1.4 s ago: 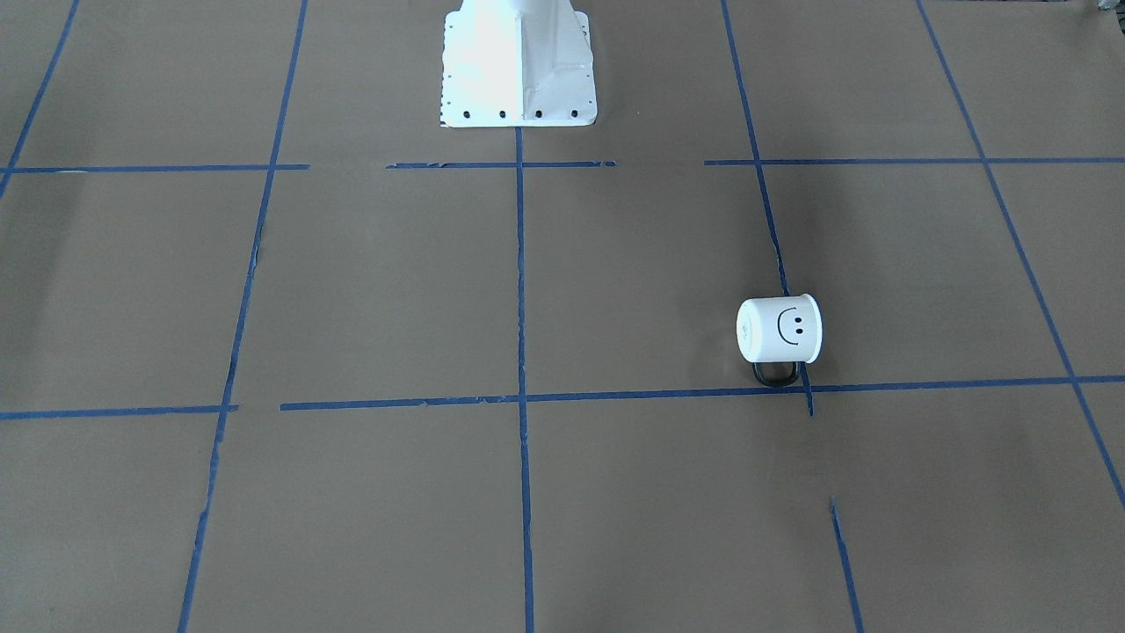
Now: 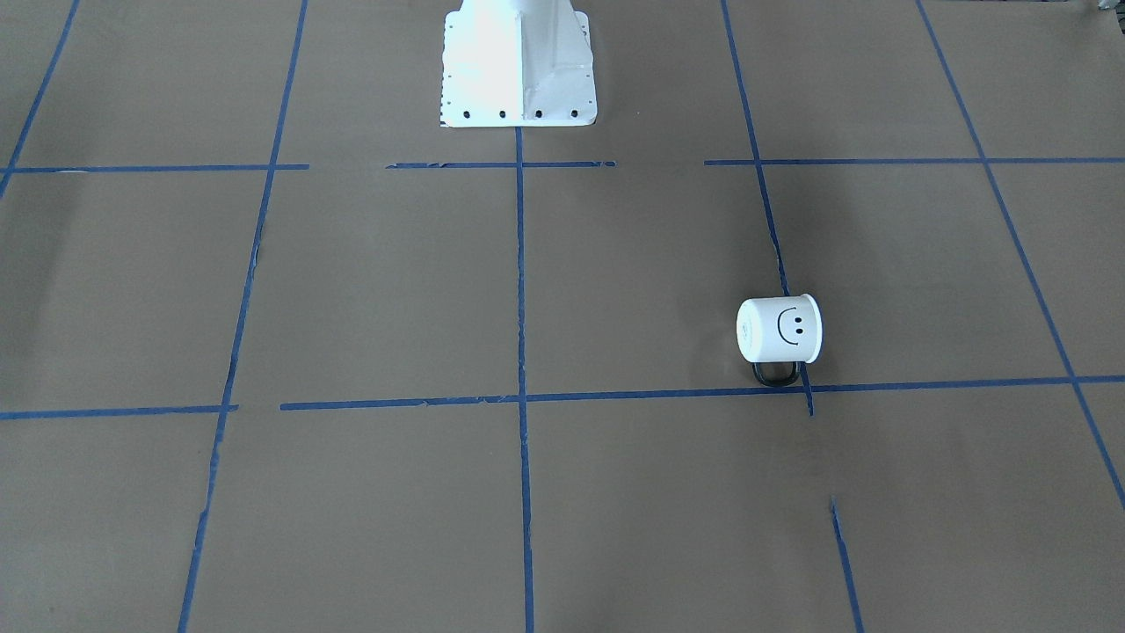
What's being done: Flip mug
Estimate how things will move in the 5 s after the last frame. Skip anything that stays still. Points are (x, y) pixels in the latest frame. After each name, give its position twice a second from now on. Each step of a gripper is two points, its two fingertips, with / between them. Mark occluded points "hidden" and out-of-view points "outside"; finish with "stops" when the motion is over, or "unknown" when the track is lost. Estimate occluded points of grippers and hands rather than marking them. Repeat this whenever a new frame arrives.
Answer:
white smiley mug with black handle: (779, 332) (779, 332) (779, 332) (779, 332) (779, 332) (779, 332) (779, 332) (778, 332) (774, 330) (756, 316) (732, 305)
robot's left gripper: outside (1110, 275)/(1056, 264) (1020, 299)/(983, 291) (945, 312)/(923, 301) (866, 319)/(854, 299) (839, 331)/(831, 309) (820, 334)/(813, 313) (800, 336)/(793, 317) (779, 332)/(776, 326) (770, 320)/(769, 318) (729, 303)/(729, 302)

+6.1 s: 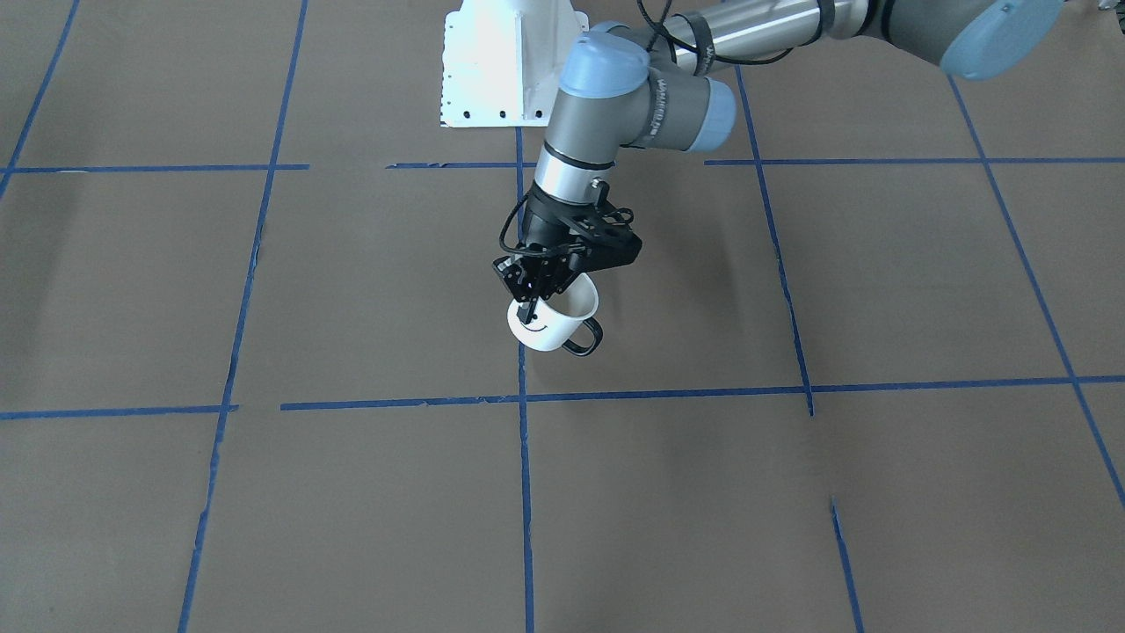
white smiley mug with black handle: (554, 316) (533, 304) stops
robot's left gripper: (529, 322)/(525, 323) (503, 316)/(498, 317) (501, 316)/(497, 317) (507, 321)/(502, 322) (508, 324)/(503, 325) (522, 318)/(488, 326) (532, 308)/(469, 320) (572, 293)/(498, 299) (790, 300)/(705, 297) (1076, 298)/(985, 284) outside

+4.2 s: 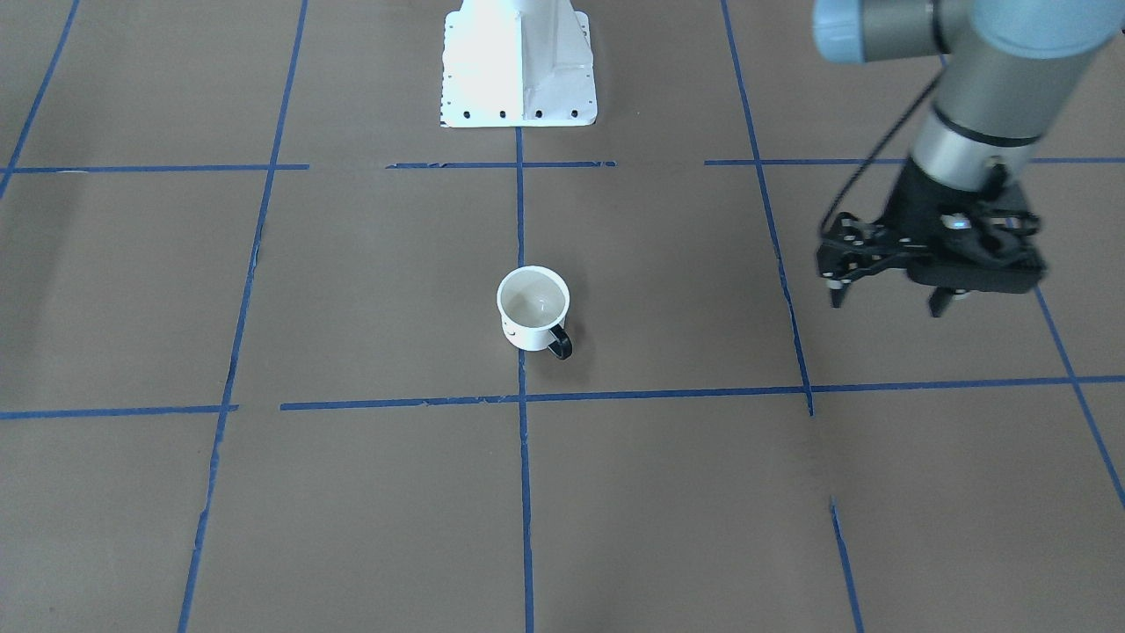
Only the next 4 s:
robot's left gripper: (931, 311)/(840, 301) outside/(1102, 265) outside outside outside outside outside outside outside

